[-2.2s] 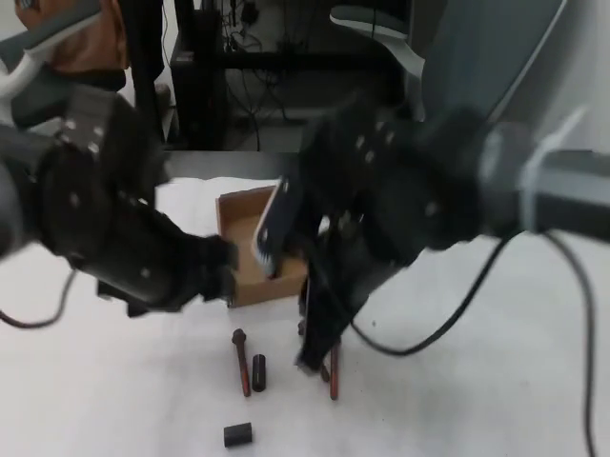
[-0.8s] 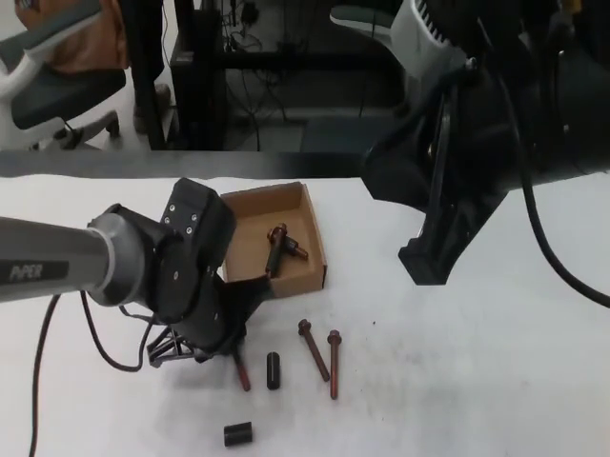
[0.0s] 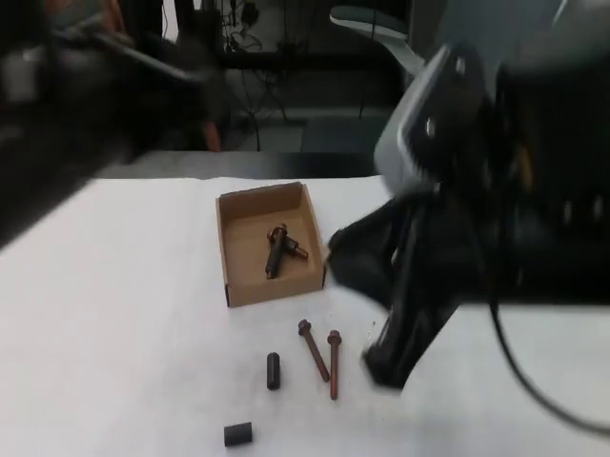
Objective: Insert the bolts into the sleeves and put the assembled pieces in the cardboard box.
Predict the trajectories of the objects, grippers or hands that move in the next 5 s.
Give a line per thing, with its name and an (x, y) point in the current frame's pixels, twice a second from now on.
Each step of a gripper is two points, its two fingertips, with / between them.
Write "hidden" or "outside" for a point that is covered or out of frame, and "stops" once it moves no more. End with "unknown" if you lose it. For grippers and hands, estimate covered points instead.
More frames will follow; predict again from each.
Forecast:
copper-colored bolt: (201, 103) (207, 130) (212, 147) (216, 162) (220, 176) hidden hidden (335, 219) hidden (292, 208) (292, 229)
black sleeve: hidden (244, 297) (248, 288) (253, 277) (257, 266) hidden hidden (330, 208) hidden hidden hidden
left gripper: (217, 93)/(202, 78) (209, 89)/(193, 74) (209, 97)/(193, 84) (212, 110)/(196, 97) (215, 122)/(198, 110) (247, 165)/(231, 155) (277, 194)/(232, 184) (173, 107)/(100, 100) (128, 284)/(112, 269) (240, 435)/(212, 387) (239, 441)/(221, 400)
right gripper: (329, 261)/(335, 238) (243, 299)/(261, 269) (229, 297)/(251, 265) (233, 285)/(257, 253) (236, 272)/(263, 241) (238, 251)/(265, 221) (256, 250)/(282, 224) (308, 206)/(330, 187) (285, 226)/(299, 209) (277, 195)/(291, 184) (271, 169)/(273, 150)

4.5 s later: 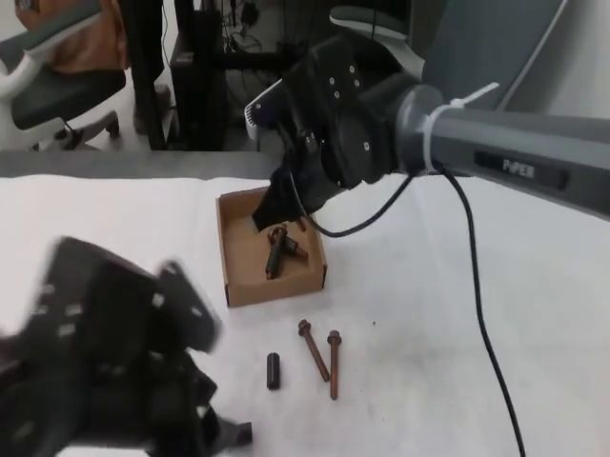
copper-colored bolt: (292, 208) (292, 229) (292, 251) (292, 268) stops
copper-colored bolt: (334, 364) (334, 364) (334, 364) (334, 364) (334, 364) (334, 364) (334, 364) (338, 341) (334, 281) (296, 202) (264, 140)
black sleeve: (238, 434) (239, 436) (239, 437) (239, 438) hidden (241, 200) (175, 74) (161, 87) (186, 151) (226, 193) (257, 224)
left gripper: (240, 435)/(212, 387) (239, 441)/(221, 400) (239, 447)/(231, 414) (241, 445)/(240, 420) (251, 389)/(247, 369) (242, 226)/(228, 209) (194, 115)/(172, 88) (184, 132)/(159, 104) (205, 193)/(187, 165) (245, 225)/(227, 205) (278, 249)/(258, 235)
right gripper: (277, 195)/(291, 184) (271, 169)/(273, 150) (265, 143)/(255, 116) (273, 145)/(253, 112) (325, 251)/(318, 221) (332, 319)/(373, 306) (330, 351)/(361, 341) (331, 330)/(346, 327) (327, 266)/(341, 261) (287, 177)/(301, 164) (254, 107)/(269, 86)

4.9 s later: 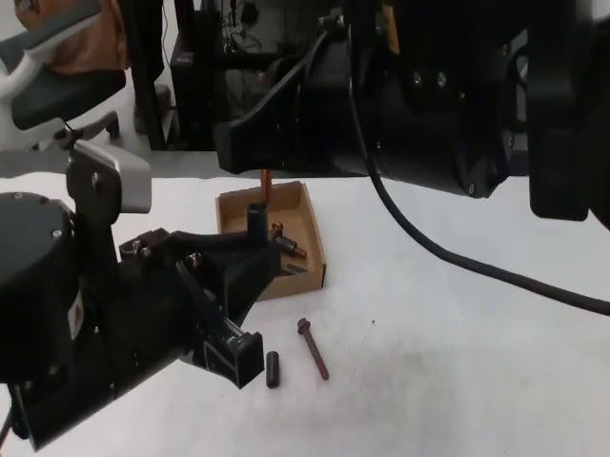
copper-colored bolt: (265, 139) (260, 142) (254, 145) (239, 181) (253, 235) (241, 210) (229, 186) (240, 189) (261, 215) (271, 229) hidden
black sleeve: (257, 226) (258, 219) (258, 211) (256, 237) hidden hidden (226, 177) (239, 184) (258, 212) (266, 228) hidden
left gripper: (277, 250)/(258, 236) (279, 242)/(259, 230) (281, 234)/(259, 224) (285, 253)/(264, 240) (280, 248)/(260, 235) (262, 221)/(242, 209) (245, 194)/(223, 183) (256, 190)/(233, 173) (259, 165)/(226, 144) (250, 168)/(206, 156) (284, 251)/(221, 259)
right gripper: (255, 107)/(270, 86) (248, 109)/(264, 89) (241, 112)/(259, 92) (215, 148)/(238, 129) (229, 202)/(251, 188) (245, 240)/(266, 223) (262, 278)/(282, 259) (269, 348)/(296, 327) (271, 376)/(293, 363) (276, 305)/(291, 297) (350, 179)/(365, 166)

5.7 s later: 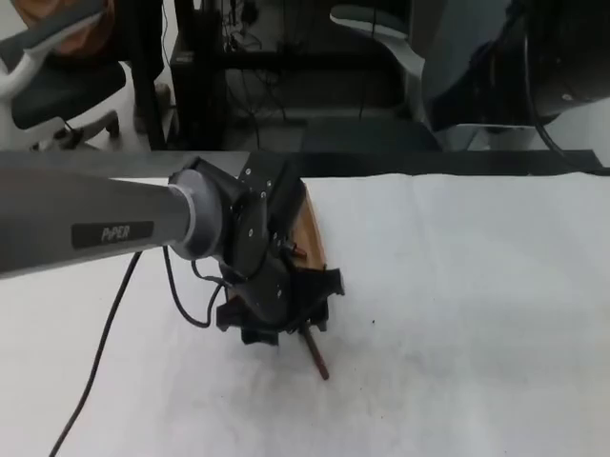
copper-colored bolt: (314, 349) (314, 349) (314, 349) (298, 277) (283, 205) (259, 151) (200, 174) (207, 208) (230, 239) (263, 267) (298, 281)
black sleeve: hidden hidden hidden hidden hidden hidden (238, 345) (238, 308) (240, 276) (262, 270) (290, 265)
left gripper: (321, 326)/(262, 341) (313, 317)/(260, 332) (320, 305)/(267, 322) (305, 243)/(265, 252) (290, 182)/(263, 182) (266, 133)/(248, 125) (203, 135)/(185, 114) (206, 164)/(181, 140) (227, 186)/(203, 164) (249, 197)/(203, 157) (243, 210)/(185, 157)
right gripper: (462, 83)/(478, 59) (457, 62)/(477, 35) (457, 62)/(475, 36) (449, 125)/(465, 99) (442, 188)/(455, 161) (404, 254)/(418, 227) (247, 336)/(271, 304) (215, 309)/(244, 281) (218, 268)/(250, 243) (242, 262)/(271, 239) (272, 258)/(297, 238)

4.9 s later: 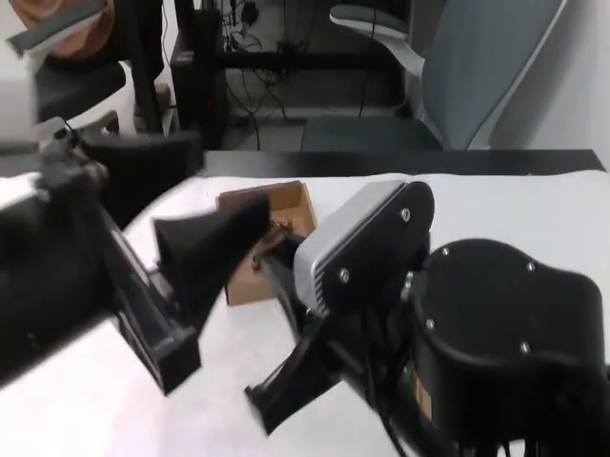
copper-colored bolt: (292, 288) (324, 249) (301, 240) (304, 224) hidden (289, 260) stops
black sleeve: (283, 270) (319, 242) hidden hidden hidden (288, 260) stops
left gripper: (267, 203)/(198, 144) (150, 238)/(131, 211) (90, 328)/(74, 313) outside outside outside outside outside outside outside (69, 392)/(54, 384)
right gripper: (264, 264)/(291, 243) (302, 236)/(324, 220) (282, 223)/(299, 210) (284, 227)/(306, 209) (272, 257)/(304, 228) outside outside outside outside outside (605, 378)/(608, 358)

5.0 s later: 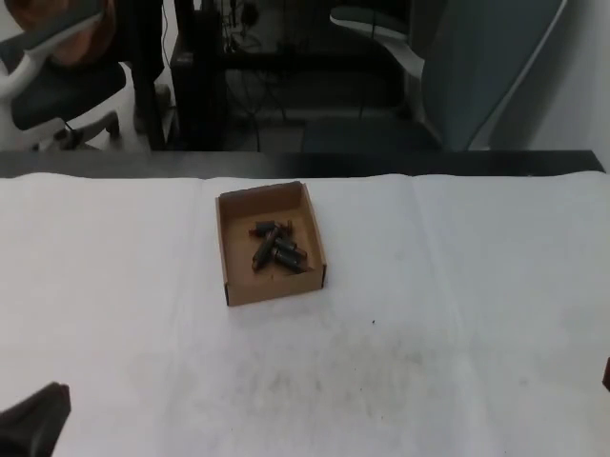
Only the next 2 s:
left gripper: (69, 392)/(54, 384) (81, 379)/(67, 371) (92, 367)/(80, 359) (104, 368)/(92, 361) (109, 368)/(97, 362)
right gripper: (605, 378)/(608, 358) (602, 366)/(608, 347) (600, 354)/(606, 336) (604, 345)/(608, 327) (606, 341)/(608, 323)

